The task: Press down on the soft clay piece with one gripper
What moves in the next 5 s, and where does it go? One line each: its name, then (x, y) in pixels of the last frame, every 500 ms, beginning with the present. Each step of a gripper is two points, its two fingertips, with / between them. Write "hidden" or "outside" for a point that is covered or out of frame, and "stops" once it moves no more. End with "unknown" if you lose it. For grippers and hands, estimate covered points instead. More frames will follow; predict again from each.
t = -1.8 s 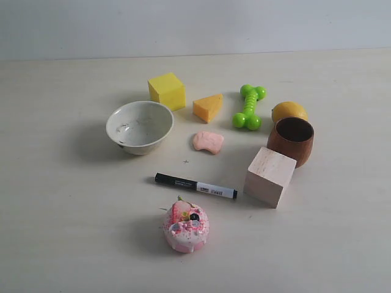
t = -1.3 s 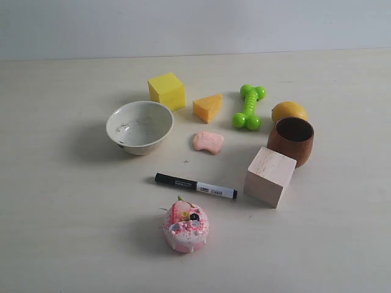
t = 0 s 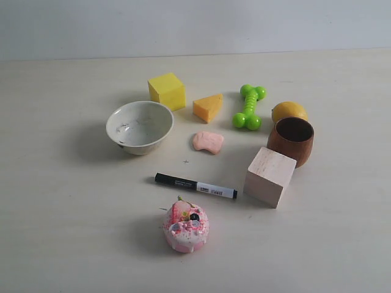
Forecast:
robot's right gripper: outside outside outside outside outside outside outside outside outside (269, 28)/(269, 28) (276, 14)/(276, 14)

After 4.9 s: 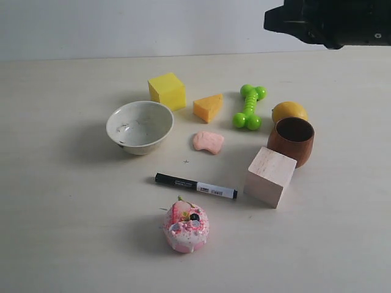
robot's right gripper: (265, 19)/(265, 19) (276, 38)/(276, 38) (247, 31)/(247, 31) (311, 34)/(311, 34) (273, 80)/(273, 80) (241, 92)/(241, 91) (206, 110)/(206, 110) (211, 126)/(211, 126) (211, 128)/(211, 127) (211, 138)/(211, 138) (210, 146)/(210, 146)

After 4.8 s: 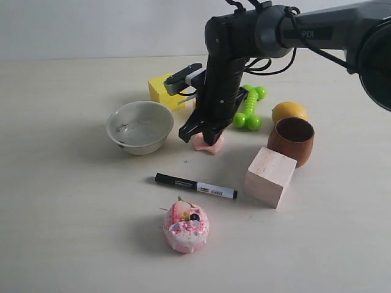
robot's right gripper: (210, 144)/(210, 143) (211, 152)/(211, 152) (211, 154)/(211, 154) (211, 155)/(211, 155) (210, 148)/(210, 148) (208, 133)/(209, 132) (206, 140)/(206, 140) (201, 141)/(208, 137) (209, 126)/(210, 125) (221, 102)/(221, 101) outside

